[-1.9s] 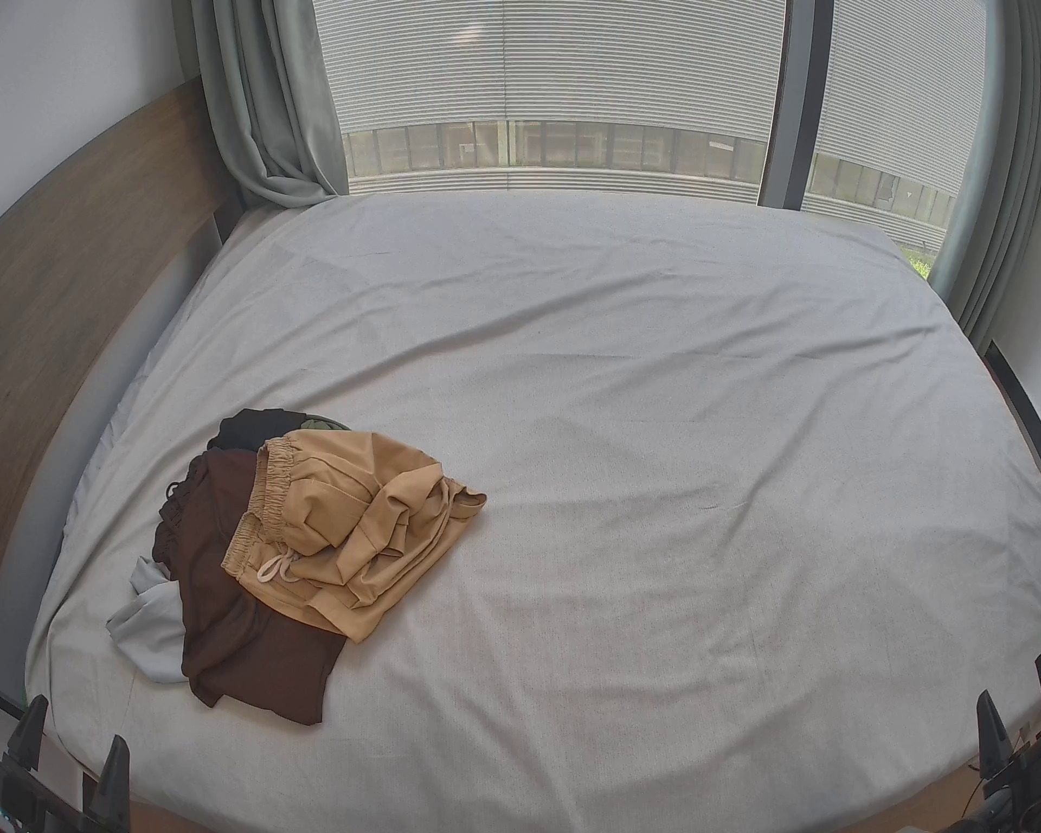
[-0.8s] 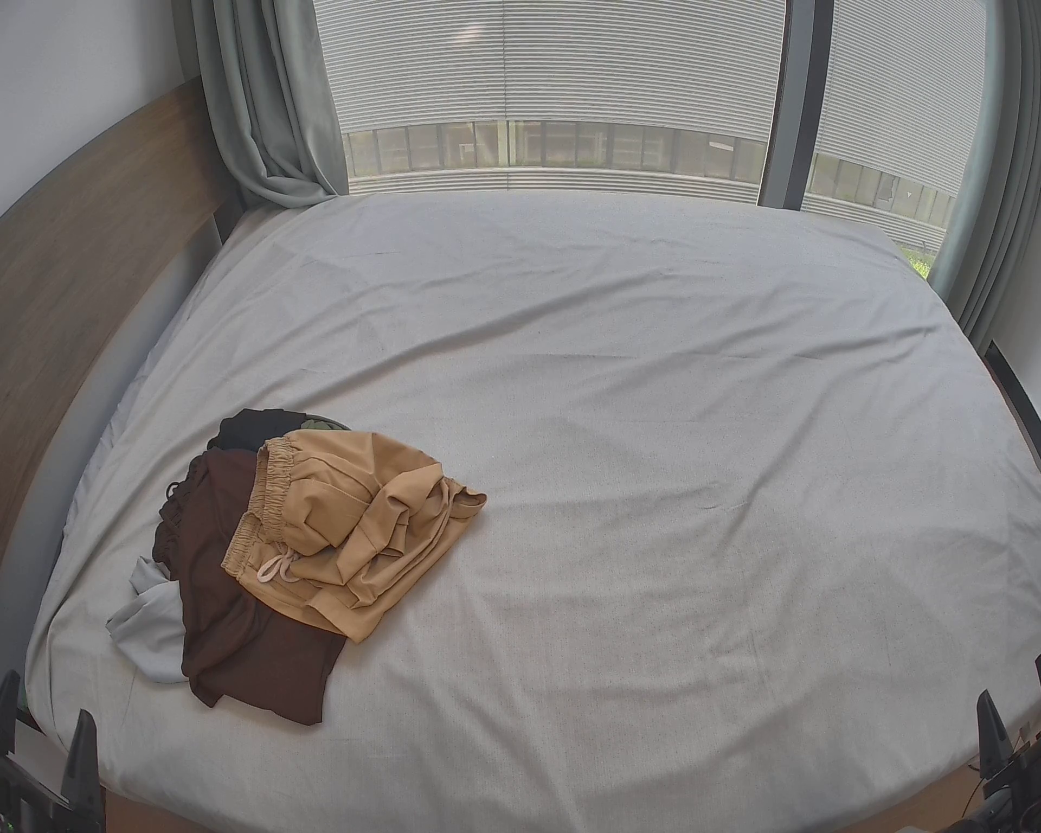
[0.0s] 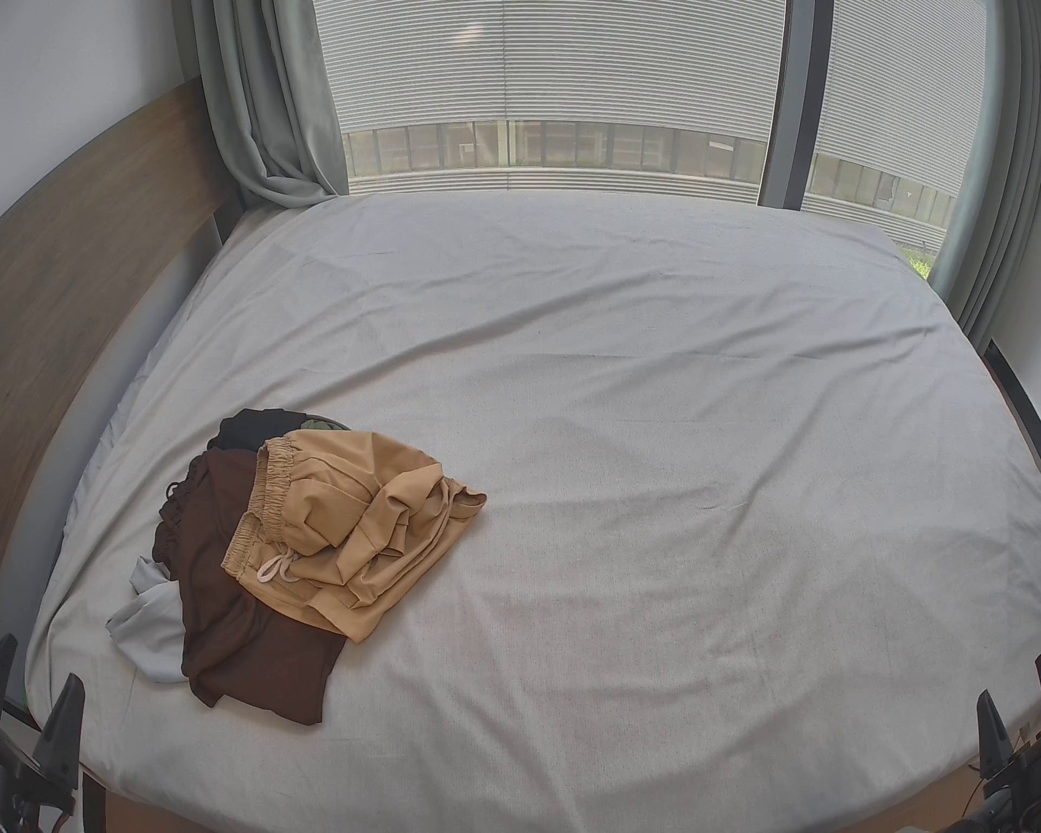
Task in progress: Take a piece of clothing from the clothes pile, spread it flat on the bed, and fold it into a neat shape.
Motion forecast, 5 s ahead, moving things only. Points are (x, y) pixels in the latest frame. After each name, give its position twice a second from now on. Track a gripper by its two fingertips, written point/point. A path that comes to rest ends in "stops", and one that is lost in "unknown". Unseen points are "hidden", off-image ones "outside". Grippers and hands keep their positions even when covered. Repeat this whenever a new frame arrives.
robot's left gripper: (13, 635)/(74, 677) (25, 563)/(76, 589) (91, 475)/(153, 469) (175, 424)/(240, 403) (213, 444)/(265, 417) (227, 455)/(278, 429) (236, 477)/(282, 453) (258, 479)/(298, 454) (272, 470)/(310, 446) (288, 471)/(325, 449) (299, 471)/(325, 456)

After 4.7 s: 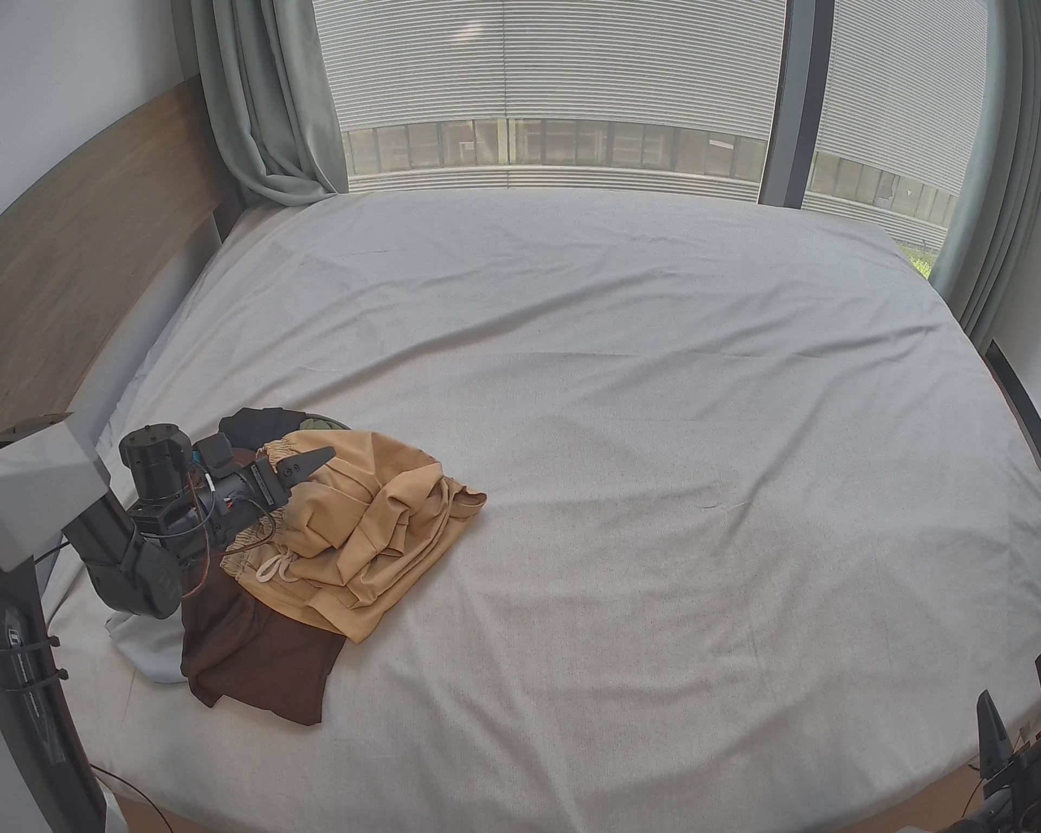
tan drawstring shorts: (348, 526) (349, 526) (350, 527) (360, 524) (381, 525) (412, 525) (467, 526) (536, 537) (610, 542) (677, 523) (677, 496)
robot's left gripper: (292, 473)/(330, 451) (312, 468)/(315, 467) (317, 450)/(319, 448) (309, 400)/(309, 396) (332, 372)/(332, 366) (372, 368)/(371, 363) (454, 313)/(454, 306) (562, 307)/(561, 300) (672, 286)/(671, 278) (760, 232)/(758, 222) (655, 228)/(653, 220)

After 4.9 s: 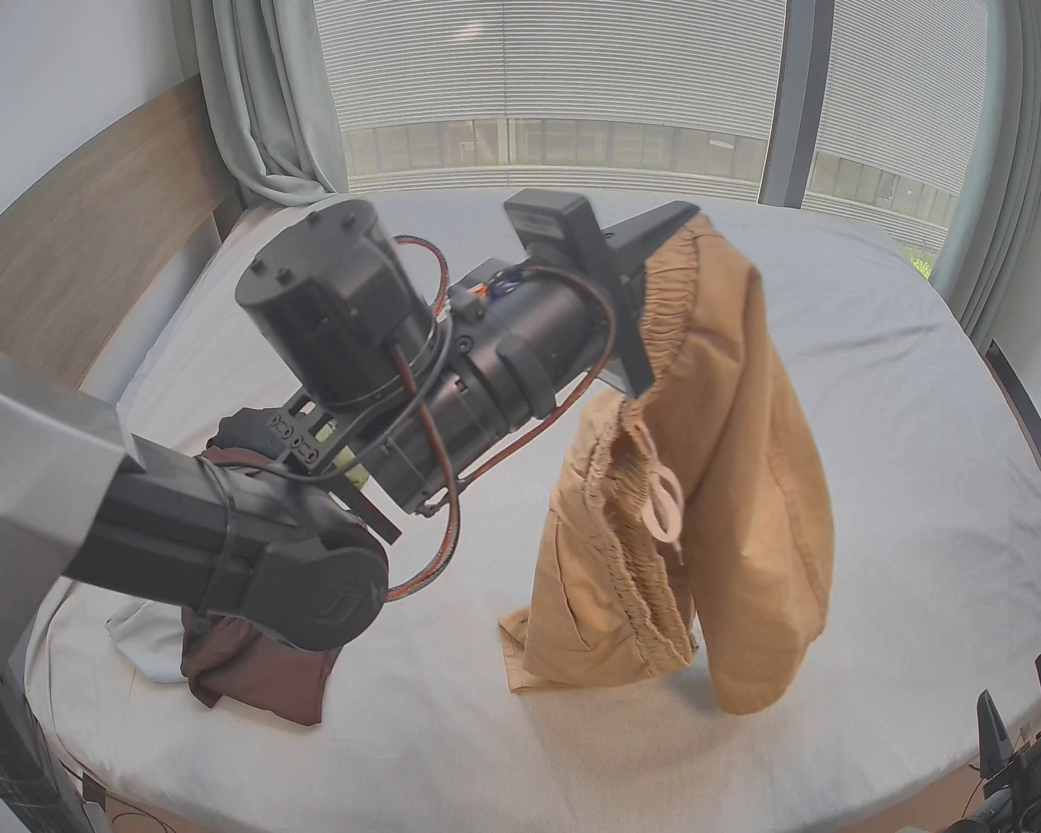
tan drawstring shorts: (690, 491) (628, 517) (566, 543) (540, 555) (538, 559) stops
robot's left gripper: (695, 214)/(693, 205) (526, 347)/(526, 341) (432, 413)/(433, 409) (381, 457)/(382, 454) (359, 472)/(361, 469) (361, 476)/(363, 473) (361, 473)/(363, 470) stops
robot's right gripper: (988, 688)/(1040, 655) (988, 688)/(1040, 655) (988, 688)/(1040, 655) (988, 688)/(1040, 655) (987, 688)/(1040, 655) (998, 677)/outside outside (989, 408)/(1018, 400) (836, 434)/(879, 444) (777, 496)/(826, 502) (727, 542)/(777, 551)

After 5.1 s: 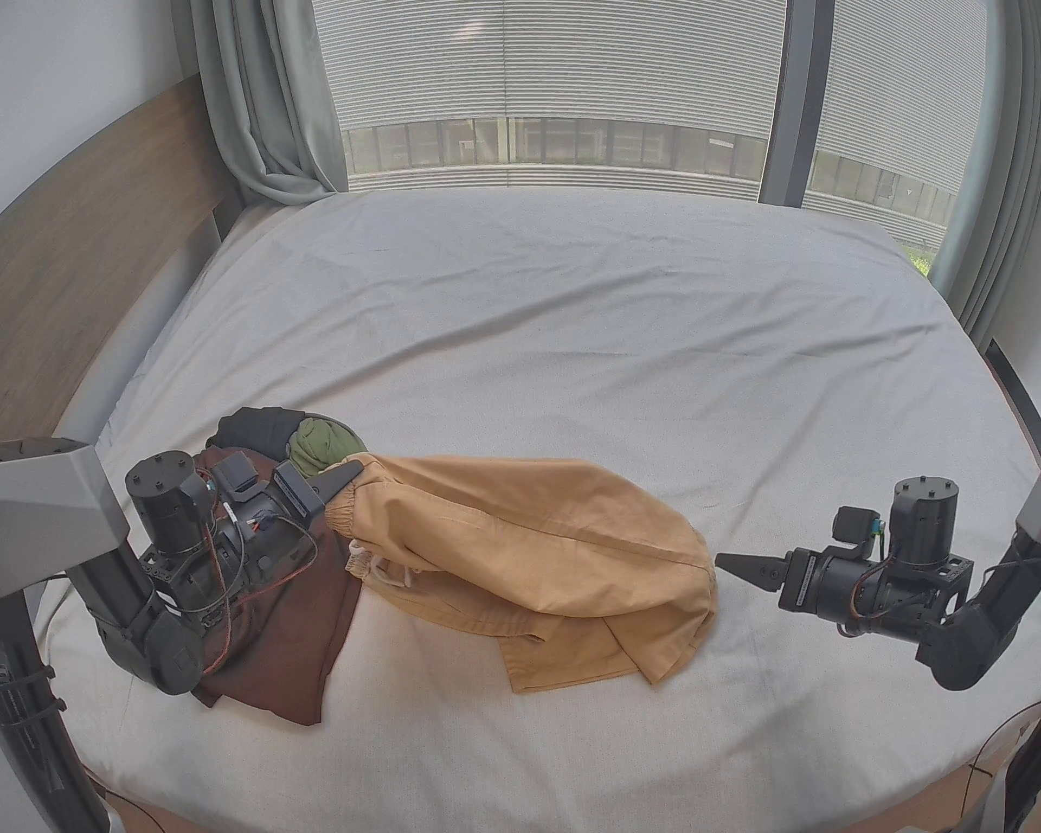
robot's right gripper: (721, 554)/(770, 563) (701, 581)/(749, 593) (687, 578)/(730, 595) (677, 575)/(718, 595) (665, 563)/(705, 584) (661, 548)/(692, 575) (686, 549)/(711, 577) (679, 545)/(706, 571) (690, 543)/(713, 569) (700, 544)/(718, 569) (699, 546)/(713, 564)

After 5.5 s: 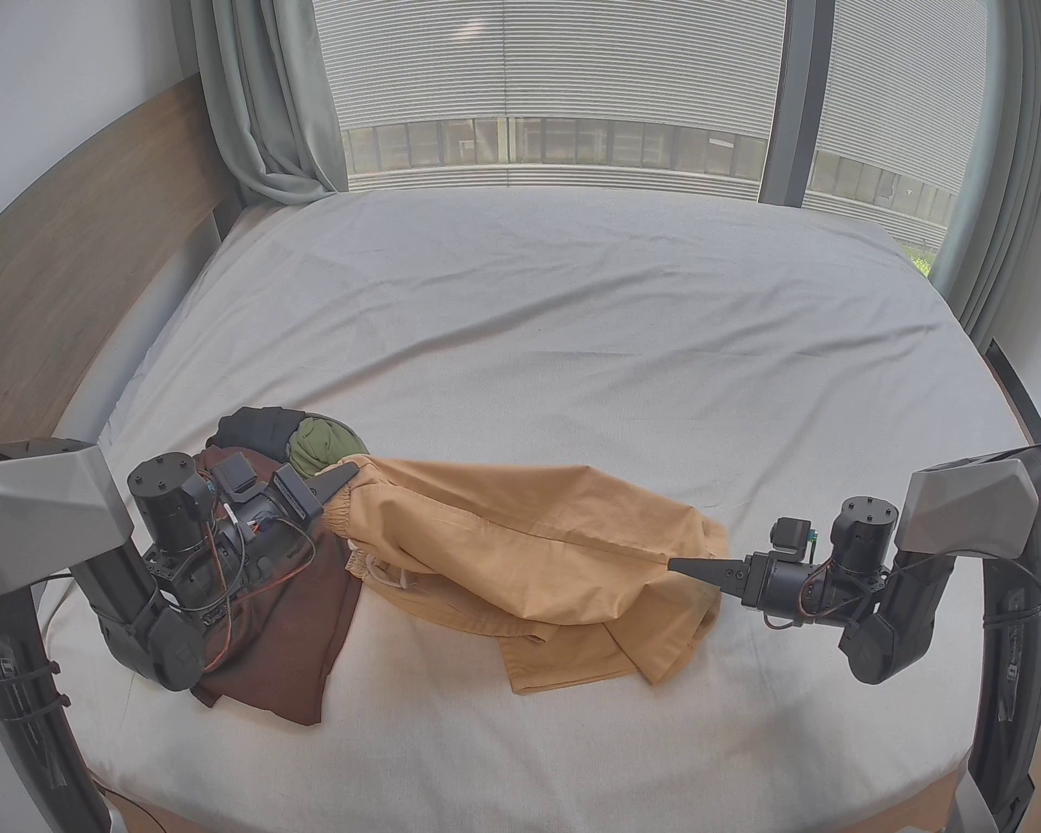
tan drawstring shorts: (537, 563) (537, 563) (542, 549) (548, 535) (552, 521) (555, 505) (555, 498) (552, 502) (549, 492) (547, 484) (543, 486)
robot's left gripper: (352, 469)/(354, 467) (353, 469)/(355, 467) (354, 467)/(355, 464) (346, 433)/(348, 430) (329, 399)/(330, 396) (304, 382)/(305, 379) (292, 387)/(293, 384) (287, 387)/(288, 384) (295, 369)/(295, 366) (317, 349)/(318, 346) (343, 352)/(345, 350)
robot's right gripper: (673, 560)/(691, 570) (660, 553)/(679, 561) (678, 547)/(679, 548) (716, 501)/(716, 501) (771, 439)/(771, 440) (804, 393)/(804, 394) (827, 369)/(827, 369) (824, 370)/(825, 371) (806, 351)/(807, 352) (781, 334)/(781, 335) (759, 337)/(760, 338)

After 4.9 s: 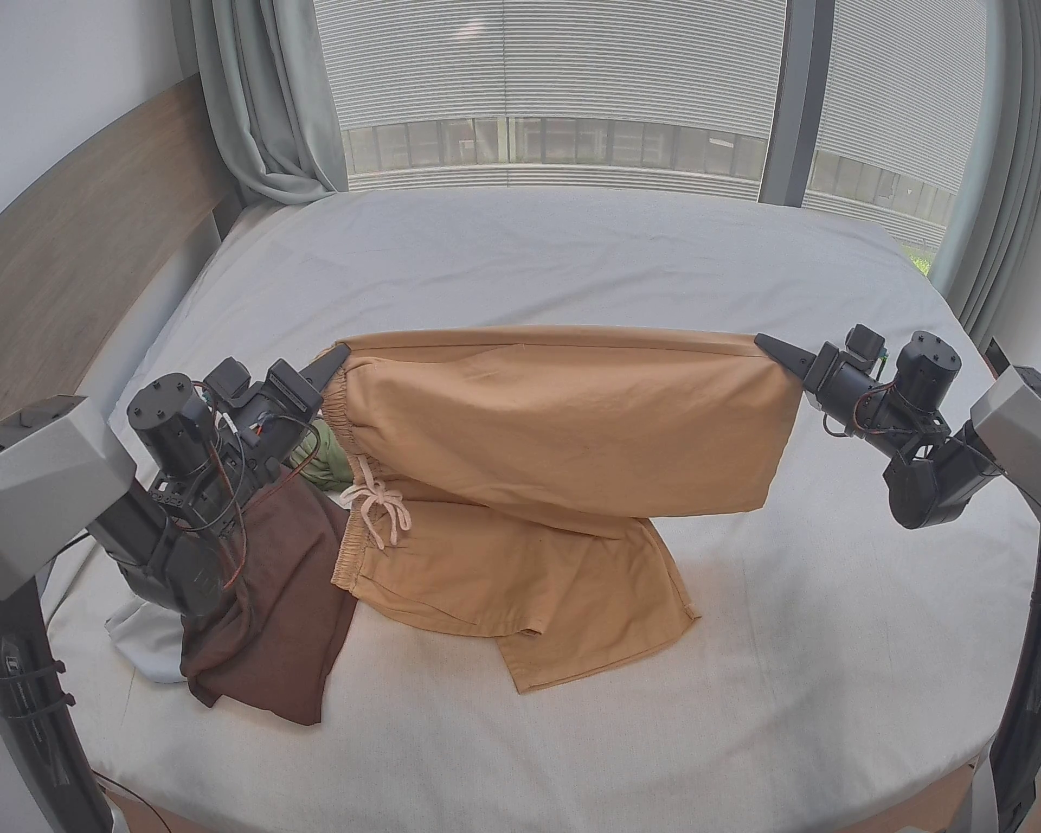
tan drawstring shorts: (543, 485) (543, 489) (539, 492) (534, 501) (531, 516) stops
robot's left gripper: (338, 351)/(339, 348) (354, 356)/(356, 353) (359, 354)/(360, 351) (348, 364)/(375, 323) (339, 385)/(370, 341) (306, 461)/(354, 439) (301, 485)/(354, 472) (304, 496)/(359, 486) stops
robot's right gripper: (763, 337)/(764, 338) (744, 344)/(745, 346) (735, 344)/(736, 345) (728, 322)/(751, 345) (724, 390)/(751, 416) (719, 484)/(752, 503) (704, 544)/(741, 561) (682, 580)/(720, 596) (661, 596)/(701, 613) (677, 605)/(682, 607) (717, 555)/(719, 556)

